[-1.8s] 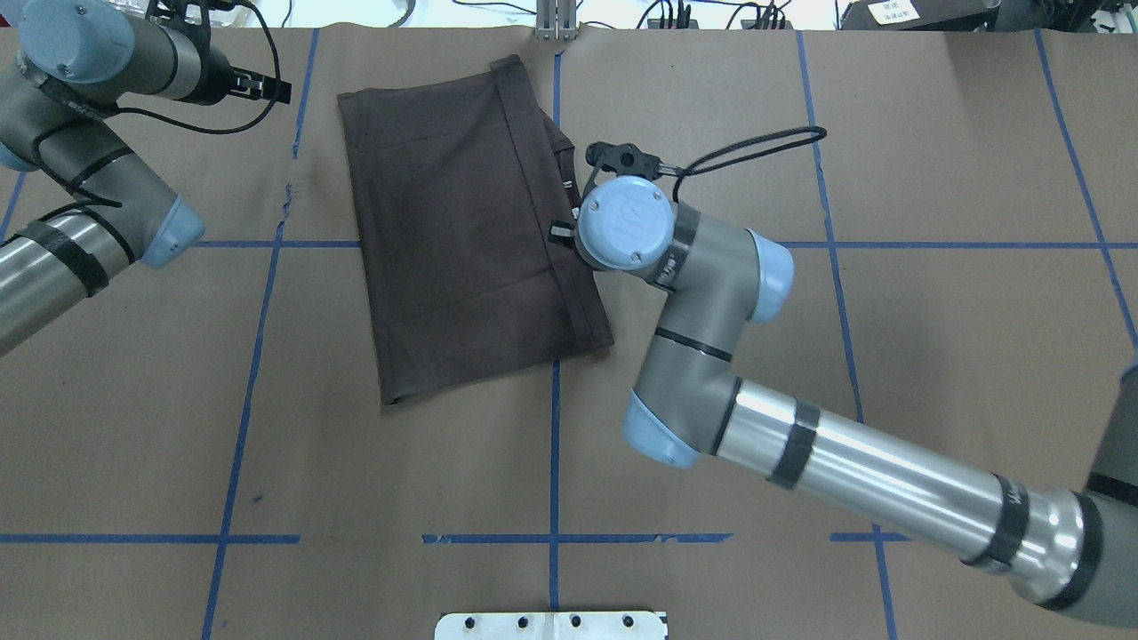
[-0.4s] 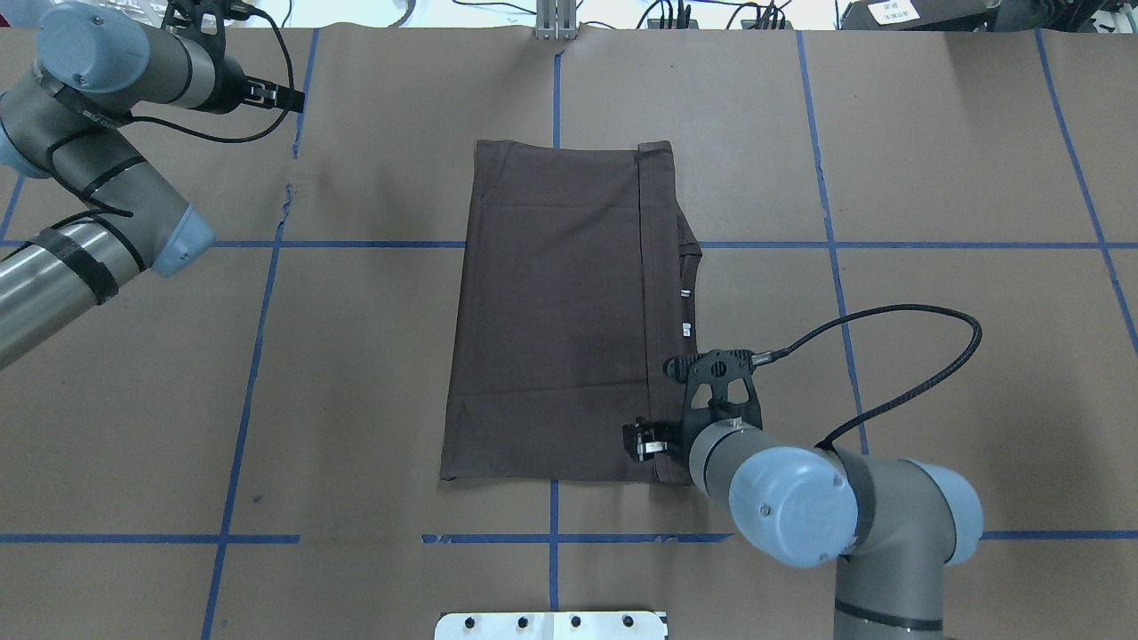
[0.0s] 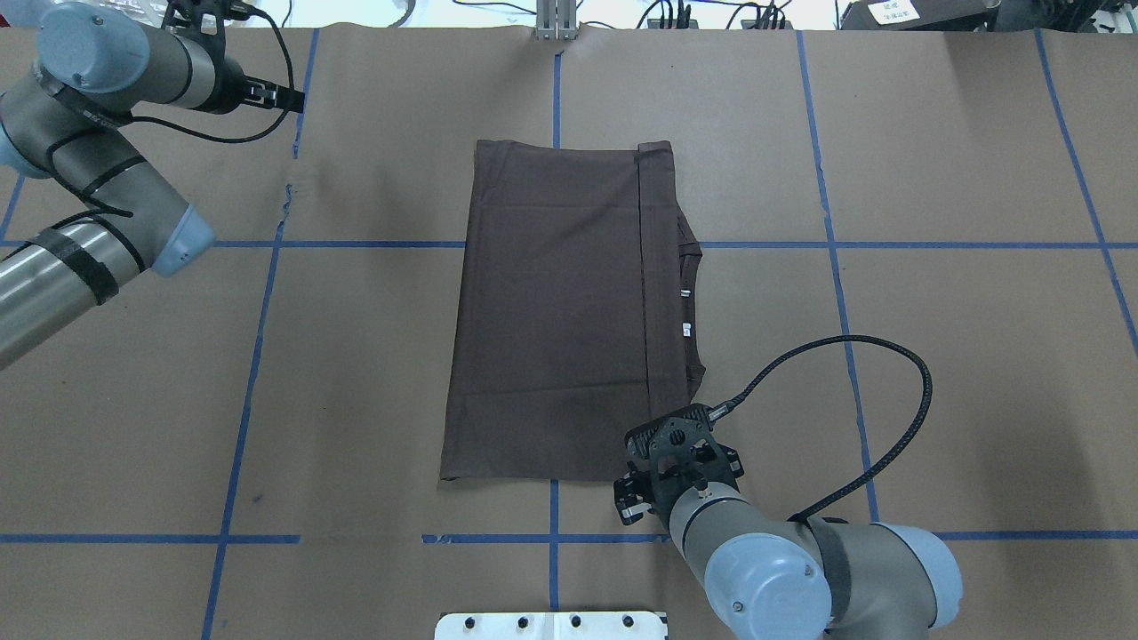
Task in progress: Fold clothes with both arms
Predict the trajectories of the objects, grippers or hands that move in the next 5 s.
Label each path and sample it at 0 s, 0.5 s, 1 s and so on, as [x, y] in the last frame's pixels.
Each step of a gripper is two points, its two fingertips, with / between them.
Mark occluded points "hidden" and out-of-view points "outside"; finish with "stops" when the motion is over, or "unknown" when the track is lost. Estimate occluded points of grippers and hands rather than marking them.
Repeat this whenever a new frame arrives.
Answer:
robot's right gripper: [629, 470]/[686, 447] [648, 470]/[679, 452] [658, 467]/[677, 456] [666, 459]/[667, 458] [707, 458]/[709, 458] [733, 471]/[739, 470] [699, 466]/[741, 460] [665, 396]/[734, 385] [664, 373]/[730, 356] [678, 380]/[742, 362] [719, 367]/[782, 347]

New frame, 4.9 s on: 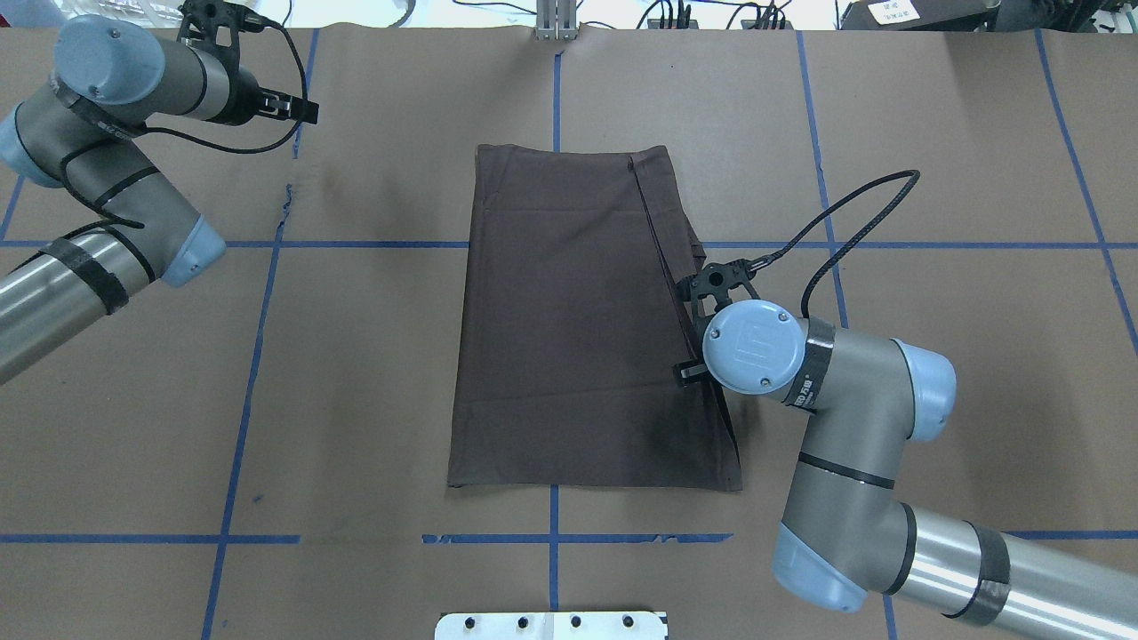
robot's left gripper: [258, 103]/[314, 115] [259, 102]/[315, 115] [266, 98]/[323, 111] [283, 102]/[340, 114] [289, 99]/[346, 111] [291, 99]/[347, 111] [290, 100]/[347, 112] [292, 100]/[349, 112] stops
robot's right gripper: [702, 372]/[765, 352] [768, 351]/[832, 328] [789, 307]/[854, 284] [710, 255]/[774, 234] [688, 276]/[748, 254] [689, 299]/[748, 275] [719, 276]/[776, 249] [796, 224]/[853, 192] [751, 182]/[811, 156] [684, 207]/[742, 183] [683, 227]/[739, 202]

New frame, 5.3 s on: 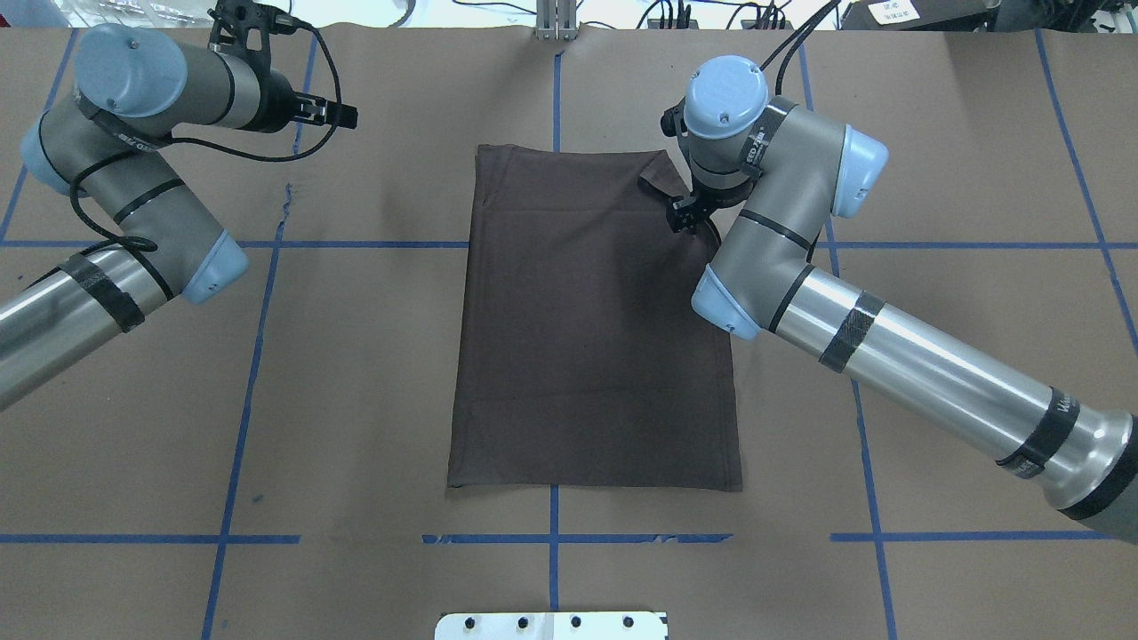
robot's left gripper: [298, 107]/[354, 119] [298, 107]/[355, 119] [310, 105]/[367, 115] [352, 193]/[412, 195] [389, 354]/[451, 345] [436, 439]/[478, 430] [446, 460]/[486, 452] [449, 464]/[488, 456] [449, 468]/[486, 461] [447, 470]/[488, 463] [460, 480]/[485, 476]
robot's right gripper: [695, 229]/[750, 204] [741, 197]/[797, 172] [760, 161]/[819, 139] [739, 186]/[805, 183] [703, 296]/[772, 318] [683, 334]/[752, 359] stops

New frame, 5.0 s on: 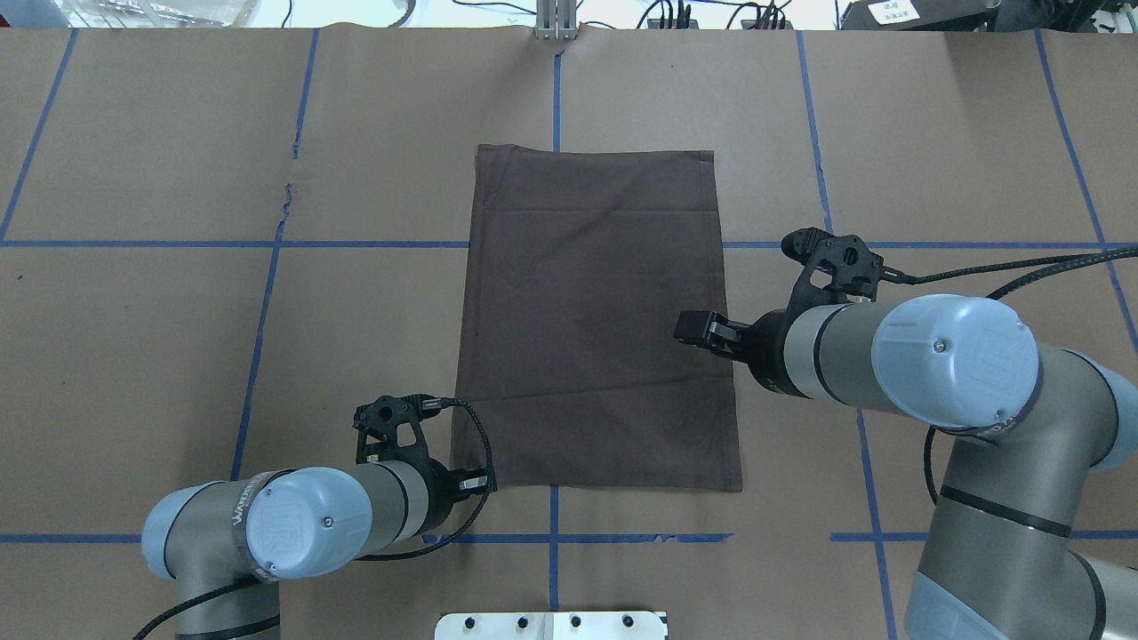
robot's left gripper: [460, 480]/[485, 476] [472, 481]/[482, 480] [480, 479]/[482, 478] stops
robot's right gripper: [686, 335]/[755, 360] [686, 335]/[756, 360] [681, 344]/[746, 376] [675, 396]/[724, 438] [658, 437]/[703, 476] [660, 433]/[704, 468] [659, 434]/[703, 468] [660, 441]/[703, 474] [663, 446]/[703, 476] [672, 454]/[691, 468] [671, 454]/[684, 464]

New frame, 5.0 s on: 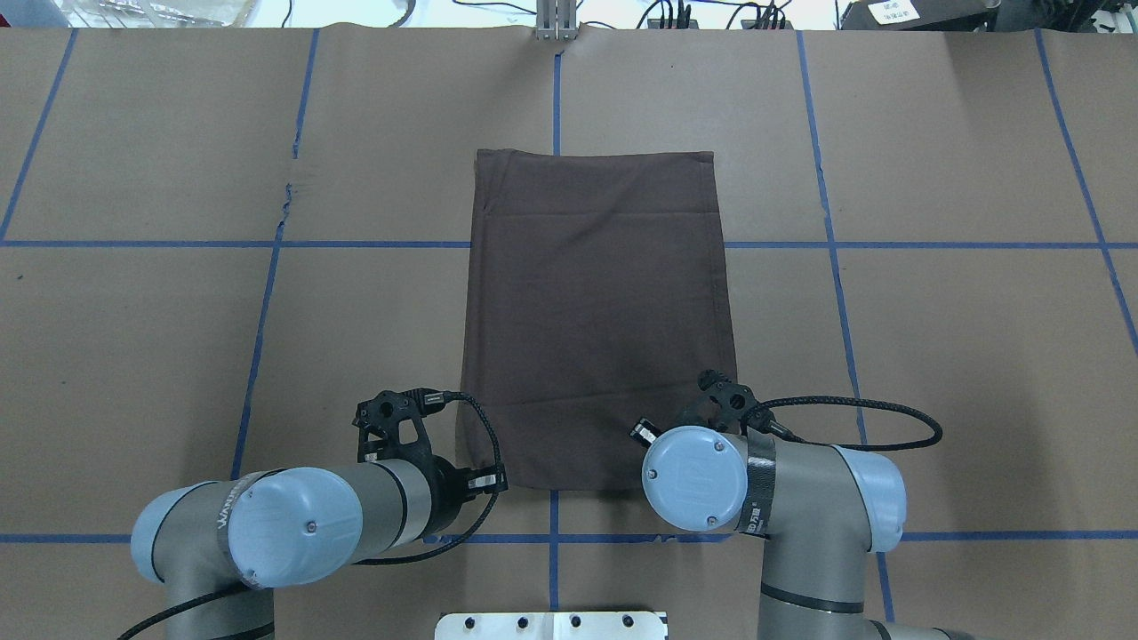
dark brown shirt: [597, 324] [596, 326] [589, 336] [563, 399] [568, 378] [555, 345] [554, 340] stops
robot's left gripper: [488, 477]/[490, 476] [488, 477]/[490, 477] [485, 483]/[487, 483] [443, 509]/[445, 508] [454, 382]/[456, 382] [454, 245]/[456, 244] [470, 219]/[472, 219] [469, 224]/[472, 223] [436, 217]/[475, 216] [401, 206]/[464, 209] [400, 205]/[463, 208]
robot's right gripper: [671, 454]/[685, 464] [666, 449]/[667, 450] [657, 444]/[658, 446] [677, 471]/[679, 472] [658, 400]/[660, 401] [633, 338]/[635, 339] [620, 293]/[622, 294] [625, 271]/[627, 272] [611, 249]/[645, 264] [581, 304]/[648, 324] [596, 376]/[666, 378]

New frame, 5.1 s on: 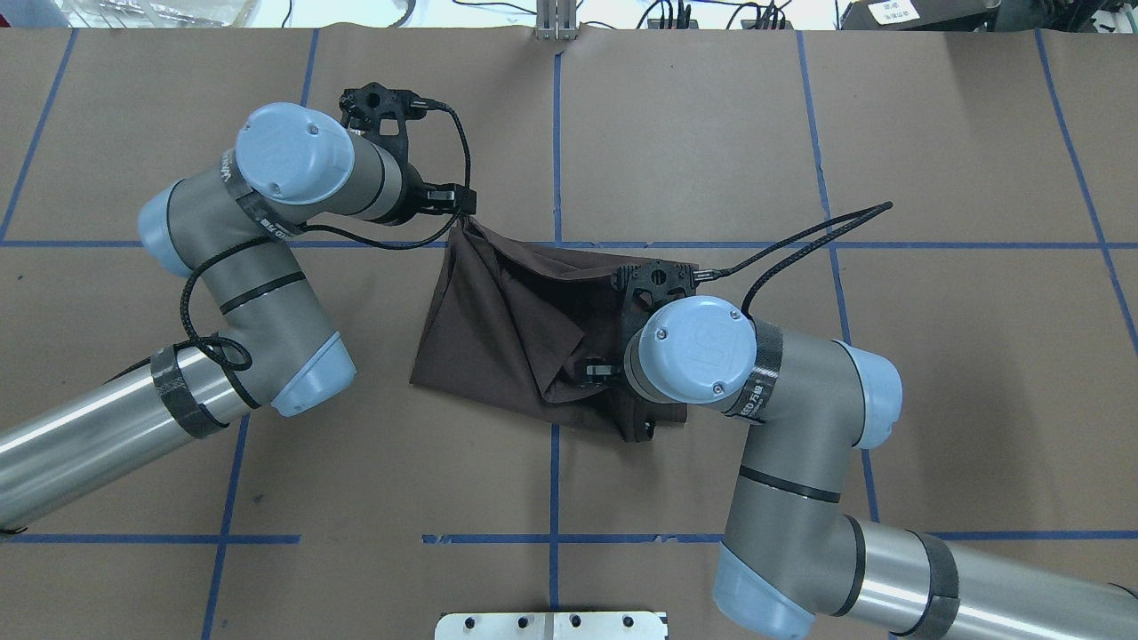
dark brown shirt: [553, 334] [553, 334] [553, 334] [555, 327] [584, 305] [590, 299] [590, 300] [590, 300] [580, 291] [554, 271] [530, 252]
robot's left gripper: [400, 205]/[463, 208] [391, 210]/[454, 213] [390, 210]/[454, 213] [392, 209]/[456, 211] [391, 209]/[455, 211] [391, 211]/[455, 212] [403, 230]/[466, 225] [440, 262]/[487, 248] [480, 252]/[482, 251] [437, 192]/[438, 192] [404, 165]/[430, 164]
robot's right gripper: [600, 377]/[669, 375] [608, 380]/[671, 376] [631, 384]/[641, 384] [652, 342]/[655, 342] [685, 297]/[689, 298] [687, 279]/[702, 280] [677, 222]/[740, 228] [685, 205]/[751, 211] [687, 205]/[753, 211] [687, 205]/[754, 211] [645, 196]/[713, 201]

